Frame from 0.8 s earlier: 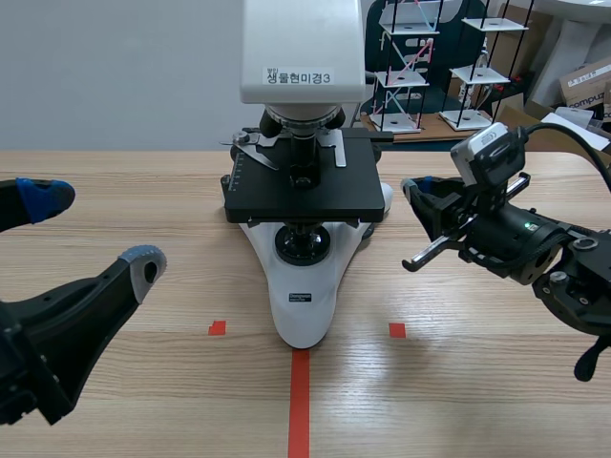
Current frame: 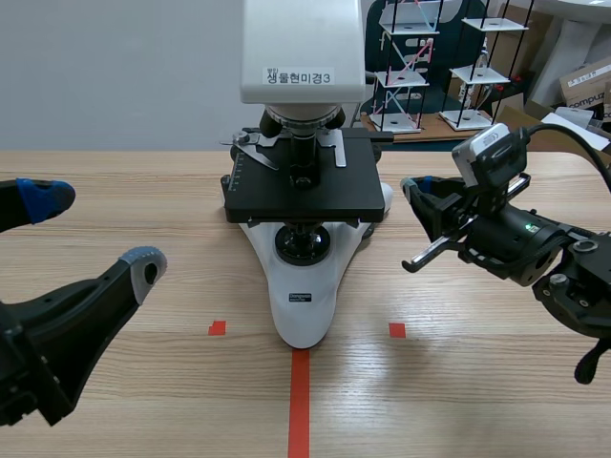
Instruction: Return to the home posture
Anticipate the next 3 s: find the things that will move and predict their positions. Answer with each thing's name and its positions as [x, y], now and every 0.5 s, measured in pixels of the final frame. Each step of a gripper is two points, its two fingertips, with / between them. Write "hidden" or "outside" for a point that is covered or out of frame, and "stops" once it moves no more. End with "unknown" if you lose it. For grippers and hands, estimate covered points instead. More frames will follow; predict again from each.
robot's right gripper: [420, 183]/[420, 183] [430, 211]/[462, 195] [425, 273]/[529, 223] [429, 289]/[538, 235] [429, 286]/[539, 232] stops

